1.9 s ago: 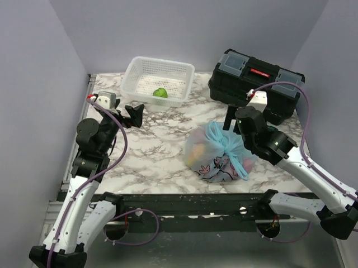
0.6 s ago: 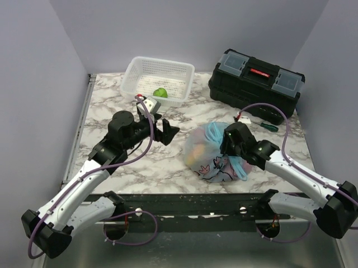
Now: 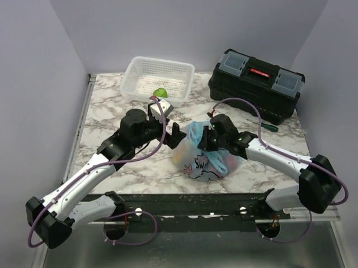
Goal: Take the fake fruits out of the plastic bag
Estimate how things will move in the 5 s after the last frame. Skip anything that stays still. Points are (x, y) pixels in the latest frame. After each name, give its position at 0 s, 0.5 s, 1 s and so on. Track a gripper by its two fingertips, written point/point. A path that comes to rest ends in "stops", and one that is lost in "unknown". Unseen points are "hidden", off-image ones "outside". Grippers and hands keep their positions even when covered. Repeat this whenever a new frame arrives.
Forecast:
light blue printed plastic bag: (206, 151) (199, 152) (197, 152) (197, 152) (197, 152) (197, 152) (197, 152) (197, 152) (199, 150) stops
robot's left gripper: (171, 121)/(186, 134) (175, 125)/(190, 138) (182, 131)/(196, 145) (188, 135)/(201, 149) (185, 139)/(200, 149) (184, 134)/(200, 144) (192, 140)/(204, 148) (195, 148)/(196, 149) (190, 141)/(190, 141) stops
robot's right gripper: (198, 147)/(200, 147) (190, 144)/(198, 144) (194, 149)/(200, 149) (201, 142)/(201, 142) (200, 140)/(204, 140) (198, 145)/(200, 145) (204, 138)/(204, 138) (204, 138)/(204, 138) (223, 136)/(223, 136) (225, 134)/(228, 134) (205, 136)/(211, 134)

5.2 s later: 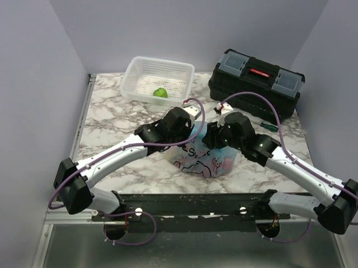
robot's left gripper: (188, 138)/(188, 138) (186, 137)/(186, 137) (183, 136)/(183, 136) (182, 133)/(184, 134) (184, 123)/(196, 133) (205, 127)/(219, 145) (212, 127)/(222, 141) (196, 130)/(196, 130) (187, 143)/(187, 143) stops
robot's right gripper: (202, 140)/(210, 137) (216, 140)/(221, 139) (228, 137)/(228, 137) (230, 136)/(230, 136) (229, 139)/(229, 139) (232, 140)/(232, 140) (232, 140)/(232, 140) (234, 141)/(234, 141) (229, 133)/(239, 134) (206, 123)/(225, 122) (216, 119)/(219, 119)

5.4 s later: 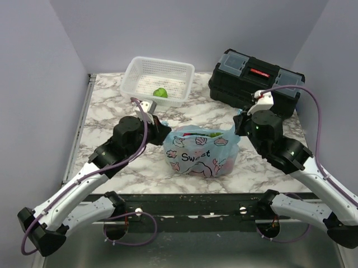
light blue printed plastic bag: (201, 150) (199, 149) (196, 147) (192, 146) stops
robot's left gripper: (171, 128)/(171, 128) (165, 96)/(165, 96) (170, 81)/(170, 81) (159, 103)/(159, 103) (152, 102)/(152, 102) (149, 102)/(149, 102) (150, 102)/(150, 102) (153, 102)/(153, 102) (147, 103)/(160, 104) (134, 119)/(150, 122) (169, 155)/(178, 149)
robot's right gripper: (235, 116)/(235, 116) (246, 105)/(246, 105) (237, 110)/(237, 110) (203, 161)/(203, 161) (193, 182)/(194, 182) (189, 180)/(193, 173) (187, 133)/(202, 124) (186, 137)/(192, 134) (191, 133)/(191, 133) stops

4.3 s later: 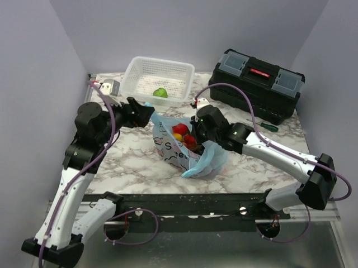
robot's left gripper: (138, 106)/(154, 108) (161, 152)/(171, 150) (176, 150)/(184, 141) (170, 156)/(170, 156) (165, 162)/(165, 162) (161, 147)/(174, 151) (171, 129)/(185, 144) (192, 134)/(206, 152) (186, 129)/(189, 132) (172, 114)/(174, 115) (147, 107)/(167, 115)
robot's right gripper: (191, 134)/(191, 134) (190, 133)/(190, 133) (191, 133)/(191, 133) (201, 121)/(201, 121) (219, 107)/(220, 107) (206, 118)/(224, 114) (212, 130)/(231, 134) (208, 148)/(215, 150) (214, 157)/(214, 157) (216, 178)/(216, 178) (206, 162)/(222, 164)

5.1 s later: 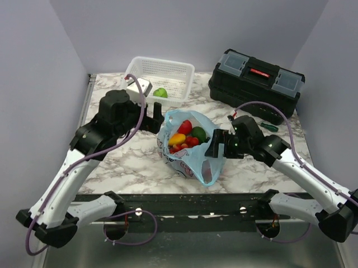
light blue printed plastic bag: (191, 146) (192, 145) (194, 146) (192, 156) (190, 161) (189, 157) (190, 157) (194, 160) stops
red pomegranate: hidden hidden hidden hidden (190, 165) (187, 160) (186, 158) (188, 165) (187, 165) (187, 164) (190, 156)
robot's left gripper: (143, 110)/(165, 119) (187, 151)/(198, 163) (192, 140)/(208, 150) (191, 170)/(200, 175) (184, 176)/(191, 179) (179, 168)/(191, 173) (185, 152)/(197, 158) (188, 158)/(196, 162) (183, 159)/(196, 165) (184, 161)/(196, 167) (187, 154)/(198, 161)
robot's right gripper: (206, 154)/(223, 155) (208, 139)/(227, 139) (205, 136)/(224, 137) (213, 160)/(216, 160) (215, 172)/(216, 172) (211, 167)/(214, 167) (211, 164)/(214, 164) (215, 174)/(215, 174) stops

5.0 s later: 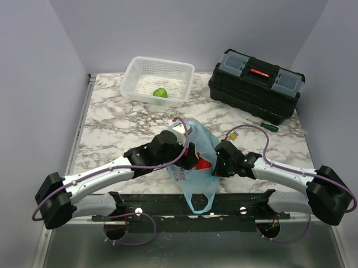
red pomegranate: (190, 156) (158, 127) (145, 109) (145, 78) (148, 70) (156, 75) (153, 79) (150, 80) stops
light green fake fruit: (160, 94) (160, 94) (160, 94) (160, 94) (161, 94) (167, 93) stops
robot's left gripper: (187, 154)/(198, 161) (161, 128)/(174, 135) (138, 109)/(150, 104) (140, 76)/(147, 67) (140, 73)/(149, 62) (135, 83)/(145, 70) (141, 126)/(152, 117) (170, 167)/(180, 172) (194, 165)/(203, 171) (204, 158)/(211, 162) (201, 160)/(212, 166)

